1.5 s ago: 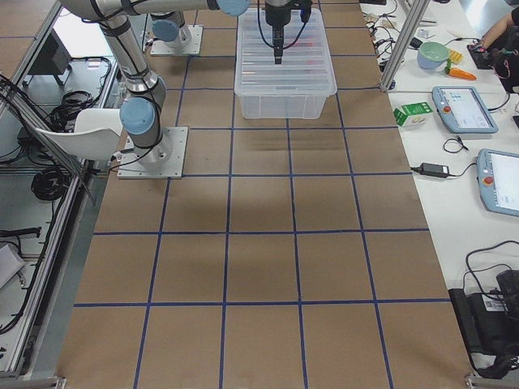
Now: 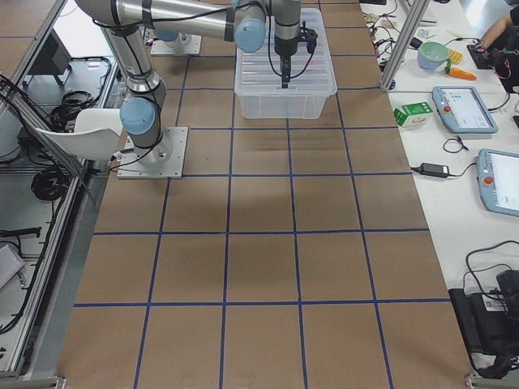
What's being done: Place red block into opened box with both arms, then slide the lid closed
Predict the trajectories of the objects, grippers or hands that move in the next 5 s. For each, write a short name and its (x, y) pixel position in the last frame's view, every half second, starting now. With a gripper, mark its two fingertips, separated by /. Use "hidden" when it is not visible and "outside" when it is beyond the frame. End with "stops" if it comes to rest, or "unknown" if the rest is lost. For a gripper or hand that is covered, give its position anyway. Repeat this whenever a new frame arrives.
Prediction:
clear plastic lid: (284, 49) (284, 49) (284, 50) (284, 55) (284, 63) (285, 72) (285, 80) (285, 83) (285, 85) stops
left gripper: (285, 88)/(285, 86) (285, 98)/(285, 95) (286, 107)/(286, 104) (289, 116)/(289, 114) (289, 126)/(289, 124) (289, 137)/(289, 134) (289, 147)/(289, 144) (289, 151)/(289, 148) (288, 154)/(288, 151) (287, 151)/(287, 149) (281, 122)/(281, 119)

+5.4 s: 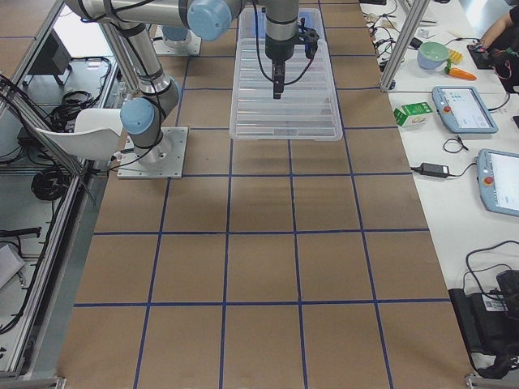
red block: hidden hidden hidden (289, 32) (289, 36) (289, 40) (289, 43) (289, 43) (289, 43) (289, 43) hidden
left gripper: (277, 99)/(277, 96) (277, 88)/(277, 85) (278, 76)/(278, 74) (278, 65)/(278, 63) (278, 65)/(278, 63) (278, 65)/(278, 63) (278, 66)/(278, 63) (278, 66)/(278, 64) (278, 66)/(278, 64) (279, 75)/(279, 72) (281, 94)/(283, 91)

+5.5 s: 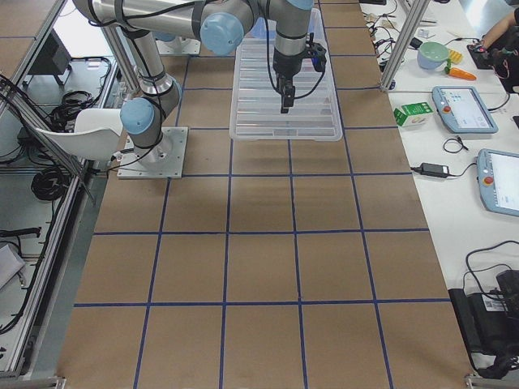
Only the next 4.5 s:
clear plastic lid: (285, 88) (285, 88) (285, 88) (285, 84) (284, 75) (284, 63) (284, 50) stops
left gripper: (284, 113)/(287, 109) (280, 149)/(285, 145) (278, 164)/(284, 160) (277, 161)/(283, 157) (278, 149)/(283, 145) (281, 132)/(284, 129) (284, 115)/(285, 113) (288, 109)/(288, 106) (285, 89)/(285, 87) (280, 72)/(280, 70)

